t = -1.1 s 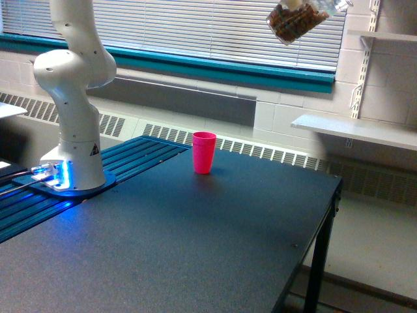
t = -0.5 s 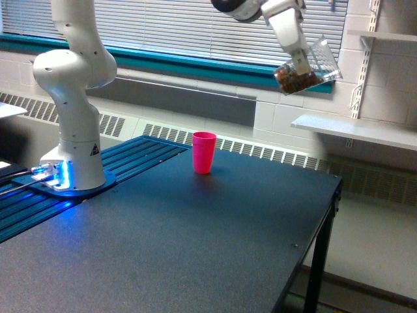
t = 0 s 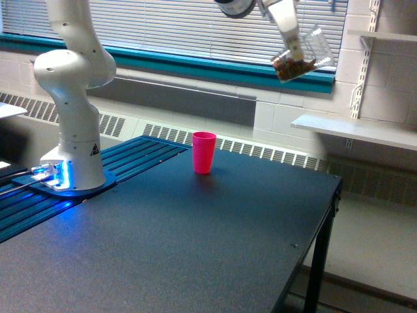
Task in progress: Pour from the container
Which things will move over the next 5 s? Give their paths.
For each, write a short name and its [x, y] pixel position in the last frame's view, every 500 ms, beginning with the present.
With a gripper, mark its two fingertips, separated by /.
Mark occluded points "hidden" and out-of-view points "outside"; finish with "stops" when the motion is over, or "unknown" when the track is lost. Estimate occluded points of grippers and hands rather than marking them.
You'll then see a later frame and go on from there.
clear plastic cup: [303, 56] [274, 60] [257, 66] [239, 76] [222, 87] [205, 96] [193, 105] [191, 113] [193, 117] stops
pile of brown pieces: [292, 69] [265, 72] [248, 77] [231, 86] [214, 96] [197, 104] [187, 112] [186, 120] [190, 124] stops
gripper: [297, 60]/[297, 61] [270, 63]/[271, 64] [254, 70]/[254, 71] [237, 75]/[237, 76] [222, 88]/[222, 88] [204, 99]/[203, 99] [192, 106]/[192, 106] [191, 116]/[191, 116] stops

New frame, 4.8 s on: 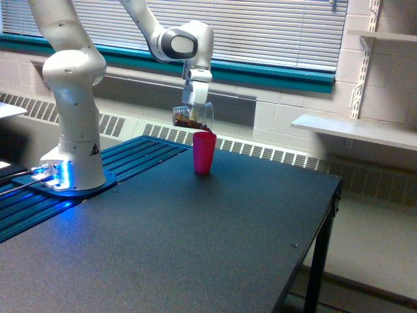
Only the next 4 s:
pile of brown pieces: [190, 124] [188, 126] [188, 127] [190, 132] [195, 139] [200, 147] hidden hidden hidden
gripper: [194, 118]/[193, 118] [191, 120]/[191, 119] [190, 120]/[189, 120] [188, 120]/[188, 119] [187, 119]/[186, 119] [185, 119]/[184, 119] [186, 119]/[185, 119] [186, 117]/[185, 117] [190, 115]/[189, 114]

